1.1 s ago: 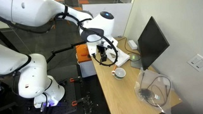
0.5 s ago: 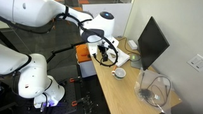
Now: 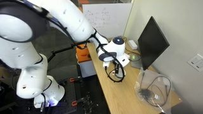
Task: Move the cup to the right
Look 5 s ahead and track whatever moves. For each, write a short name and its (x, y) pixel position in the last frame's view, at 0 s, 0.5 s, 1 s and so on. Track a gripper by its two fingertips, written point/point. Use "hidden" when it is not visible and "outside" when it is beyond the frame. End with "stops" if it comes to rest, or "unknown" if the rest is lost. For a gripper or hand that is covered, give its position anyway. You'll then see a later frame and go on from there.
white patterned cup: (120, 73) (120, 73) (120, 73) (120, 73) (120, 73) (120, 76) hidden hidden (112, 85) stops
gripper: (117, 72)/(117, 64) (120, 78)/(120, 70) (120, 80)/(120, 74) (119, 81)/(119, 78) (119, 79)/(119, 78) (120, 81)/(120, 80) (118, 92)/(118, 91) (112, 94)/(113, 93) stops

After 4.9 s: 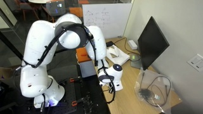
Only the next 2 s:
white patterned cup: (112, 85) (113, 88) hidden (116, 91) (116, 91)
gripper: (112, 92)/(112, 91) (113, 96)/(113, 95) (112, 98)/(113, 97) (113, 97)/(116, 92) (114, 94)/(119, 86)

